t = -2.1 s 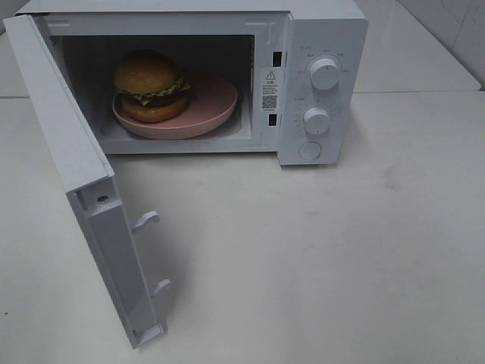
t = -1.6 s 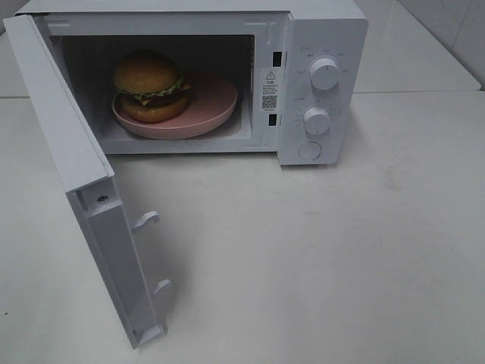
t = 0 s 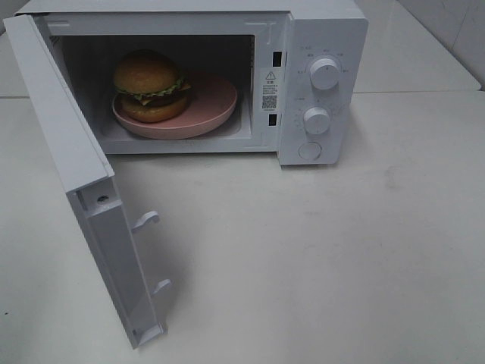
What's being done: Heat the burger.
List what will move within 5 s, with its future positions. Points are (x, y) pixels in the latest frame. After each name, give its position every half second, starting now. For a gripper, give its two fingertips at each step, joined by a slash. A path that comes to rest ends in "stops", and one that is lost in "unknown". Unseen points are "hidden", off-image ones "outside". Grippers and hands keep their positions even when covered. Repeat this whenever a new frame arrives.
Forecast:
white microwave door: (82, 167) (82, 167) (82, 167) (82, 167) (82, 167) (82, 167) (90, 163) (117, 146) (147, 124) (154, 109) (160, 96)
left gripper: outside outside outside outside outside (44, 147)/(47, 154) (57, 150)/(60, 157) (88, 134)/(91, 140) (122, 105)/(127, 110) (151, 83)/(157, 86) (177, 66)/(183, 67)

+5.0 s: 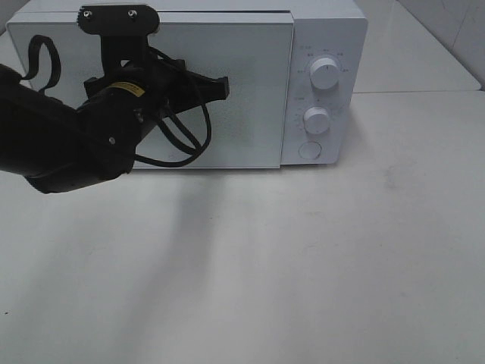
left gripper: (177, 64)/(183, 66) (189, 82)/(195, 84) (201, 99)/(207, 102) (251, 163)/(254, 169) (218, 182)/(216, 191) (118, 180)/(114, 190) (7, 177)/(4, 184) outside outside outside outside

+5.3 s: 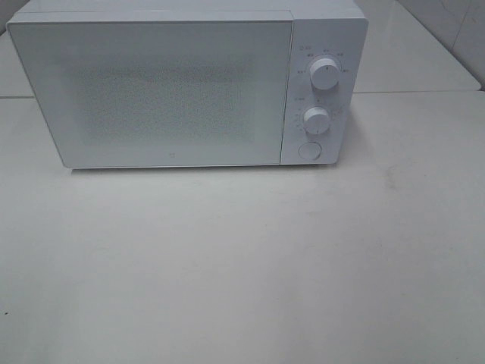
right gripper: outside outside outside (434, 82)/(438, 71) (422, 81)/(427, 70) (395, 105)/(435, 97) (365, 143)/(430, 138) (336, 157)/(401, 154) (308, 139)/(367, 139) (293, 126)/(349, 126) (297, 118)/(348, 118)

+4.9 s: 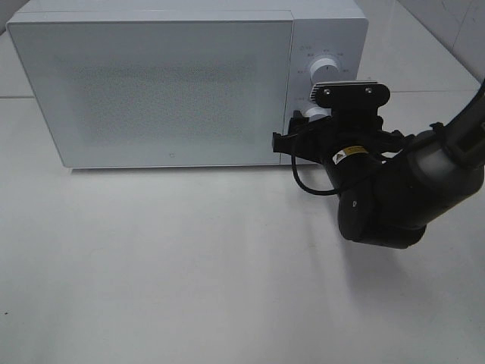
right gripper: (296, 118)/(348, 118) (299, 118)/(346, 118) (298, 119)/(340, 118) (296, 120)/(337, 118) (297, 121)/(336, 120) (297, 123)/(335, 121) (298, 119)/(334, 118) (301, 116)/(332, 116) (302, 116)/(330, 117) (303, 115)/(330, 118) (305, 112)/(328, 123)

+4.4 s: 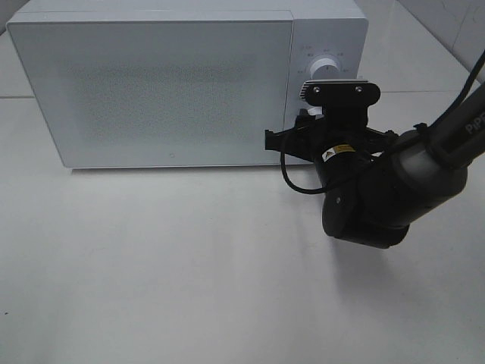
right gripper: (302, 115)/(330, 118) (305, 113)/(328, 122) (307, 110)/(326, 127) (310, 108)/(323, 131) (318, 107)/(314, 133) (322, 108)/(311, 133) (322, 108)/(311, 133) (322, 106)/(312, 138) (327, 104)/(321, 158) (317, 110)/(339, 159) (275, 171)/(281, 160)

